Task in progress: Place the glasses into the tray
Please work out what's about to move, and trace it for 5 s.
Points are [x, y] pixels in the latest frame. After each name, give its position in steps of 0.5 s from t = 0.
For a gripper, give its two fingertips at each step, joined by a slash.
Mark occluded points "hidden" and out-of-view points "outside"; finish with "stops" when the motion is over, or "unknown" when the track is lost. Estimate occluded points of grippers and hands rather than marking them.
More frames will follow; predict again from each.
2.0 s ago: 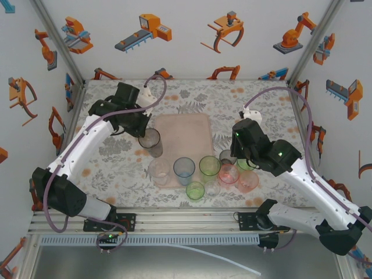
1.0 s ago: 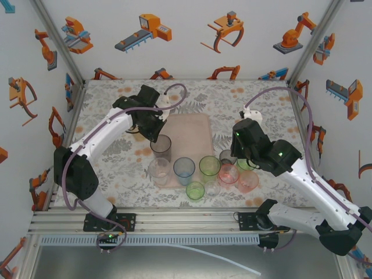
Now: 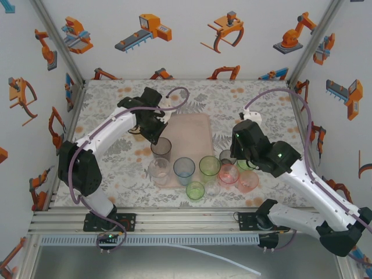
robot's left gripper: [160, 135]/[162, 136] [161, 136]/[163, 137] [160, 136]/[163, 139] [157, 134]/[162, 139] [149, 127]/[157, 134] [126, 123]/[139, 131] [106, 126]/[125, 133] [101, 121]/[121, 124] [102, 120]/[122, 123] [100, 124]/[120, 128] [99, 124]/[119, 128]
robot's right gripper: [235, 138]/[243, 138] [236, 139]/[244, 140] [236, 140]/[244, 140] [236, 140]/[244, 140] [233, 136]/[244, 137] [218, 121]/[229, 120] [188, 106]/[199, 104] [160, 104]/[169, 101] [147, 106]/[155, 103] [140, 106]/[147, 104] [139, 108]/[146, 106]

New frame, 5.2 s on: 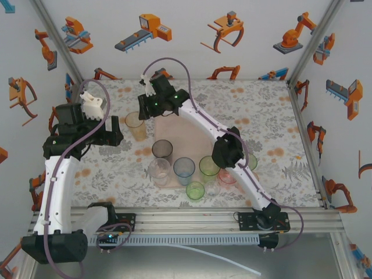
tall amber glass: [136, 126] [139, 126] [141, 127] [143, 126] [144, 120] [163, 123] [181, 126] [200, 130] [195, 135] [190, 140] [186, 144]
robot's right gripper: [139, 110]/[147, 107] [143, 110]/[149, 108] [146, 112]/[150, 111] [148, 111]/[149, 111] [152, 104]/[152, 104] [179, 76]/[179, 76] [202, 95]/[202, 95] [210, 114]/[210, 114] [198, 125]/[198, 125] [193, 126]/[193, 126] [193, 130]/[193, 130]

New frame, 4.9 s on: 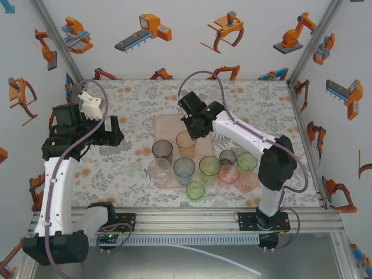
robot's left gripper: [100, 123]/[120, 127] [100, 123]/[120, 127] [100, 123]/[120, 127] [101, 123]/[121, 127] [101, 124]/[121, 127] [101, 121]/[121, 125] [107, 125]/[127, 130] [112, 127]/[131, 134] stops
robot's right gripper: [193, 129]/[193, 129] [191, 132]/[192, 131] [190, 135]/[193, 134] [189, 135]/[195, 133] [192, 126]/[199, 123] [224, 124]/[233, 123] [255, 162]/[264, 163] [258, 168]/[267, 171] [259, 173]/[267, 176] [258, 176]/[263, 178] [258, 179]/[261, 180]

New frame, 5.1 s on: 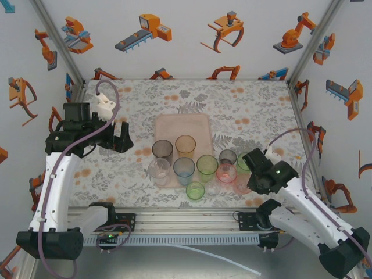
salmon pink glass: [244, 184] [245, 185] [243, 173] [240, 155] [234, 139] [213, 134] [209, 141] [208, 144] [207, 145] [205, 149] [205, 149]
robot's right gripper: [258, 179]/[260, 180] [260, 180]/[260, 180] [264, 176]/[264, 176] [265, 156]/[265, 156] [250, 129]/[250, 129] [225, 124]/[225, 124] [221, 131]/[221, 131] [219, 134]/[219, 134] [218, 136]/[218, 136] [215, 140]/[215, 140] [215, 140]/[216, 140]

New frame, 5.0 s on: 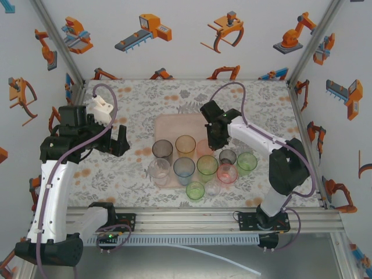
robot's left gripper: [108, 128]/[128, 137] [108, 128]/[128, 137] [108, 128]/[128, 138] [103, 131]/[124, 142] [100, 139]/[122, 149] [103, 135]/[124, 144] [108, 124]/[128, 131] [110, 122]/[130, 128] stops
robot's right gripper: [215, 141]/[216, 140] [214, 141]/[218, 141] [213, 137]/[219, 136] [223, 128]/[229, 128] [243, 145]/[252, 147] [252, 151]/[262, 154] [256, 156]/[265, 160] [256, 156]/[264, 161] [257, 160]/[263, 163] [260, 162]/[263, 164] [262, 163]/[262, 163]

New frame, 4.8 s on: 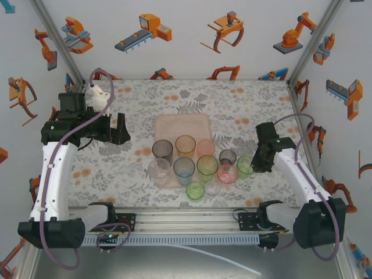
light green glass: [246, 167] [248, 166] [251, 158] [251, 137] [239, 123] [222, 120] [211, 116] [207, 114] [205, 117] [204, 120] [203, 123]
robot's right gripper: [262, 163]/[262, 163] [264, 161]/[264, 161] [268, 154]/[268, 154] [267, 132]/[267, 132] [257, 115]/[257, 115] [235, 108]/[235, 108] [223, 108]/[223, 108] [218, 106]/[218, 106] [218, 106]/[218, 106] [217, 108]/[217, 108] [214, 113]/[214, 113]

